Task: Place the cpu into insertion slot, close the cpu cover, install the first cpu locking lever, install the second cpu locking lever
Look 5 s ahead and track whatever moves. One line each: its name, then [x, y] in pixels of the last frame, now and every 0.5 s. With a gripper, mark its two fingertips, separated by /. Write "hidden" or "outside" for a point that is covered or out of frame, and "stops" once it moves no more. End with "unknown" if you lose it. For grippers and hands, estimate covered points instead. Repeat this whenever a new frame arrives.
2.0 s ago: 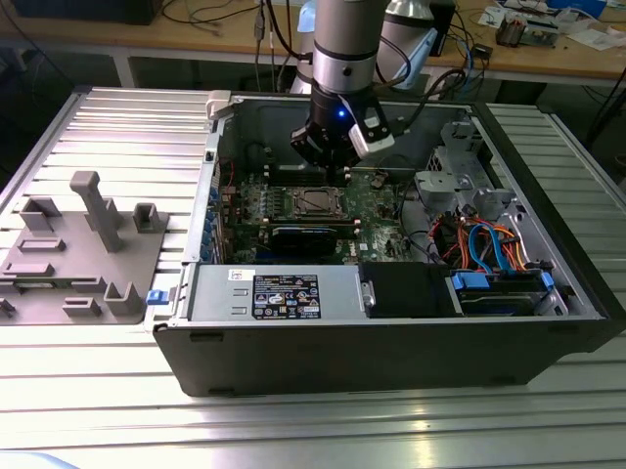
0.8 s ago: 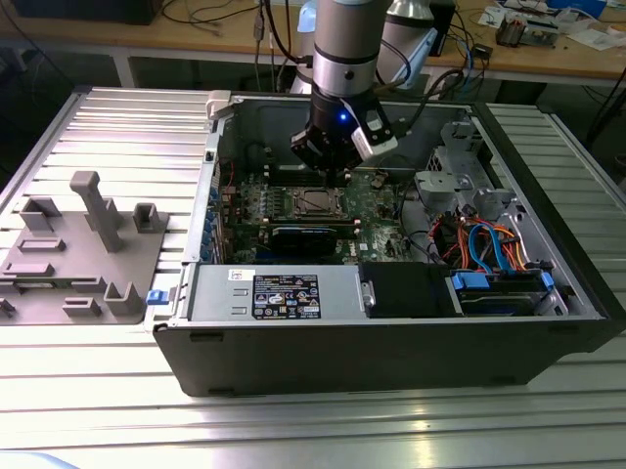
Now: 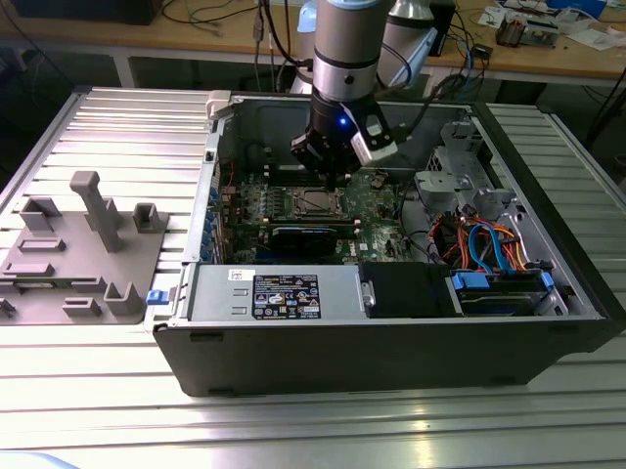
gripper: [330, 190]/[330, 190] [329, 192]/[329, 192] [323, 194]/[322, 194] [322, 198]/[321, 198] [317, 200]/[316, 200] [315, 200]/[315, 200] [315, 200]/[315, 200] [315, 200]/[315, 200] [314, 203]/[314, 203] stops

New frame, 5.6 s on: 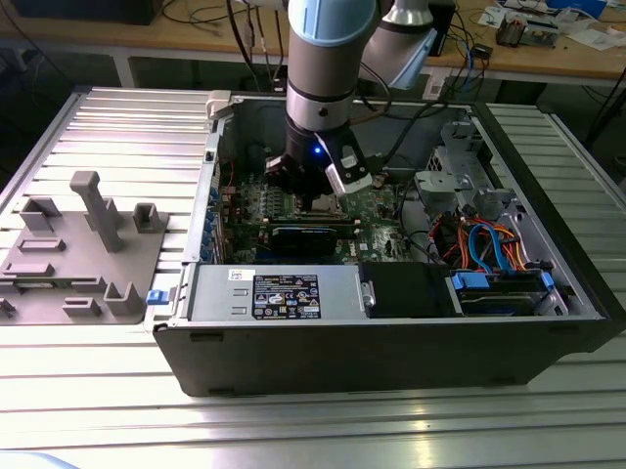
gripper: [307, 208]/[307, 208] [306, 209]/[306, 209] [304, 211]/[303, 211] [302, 214]/[302, 214] [302, 215]/[302, 215] [301, 215]/[301, 215] [298, 216]/[298, 216] stops

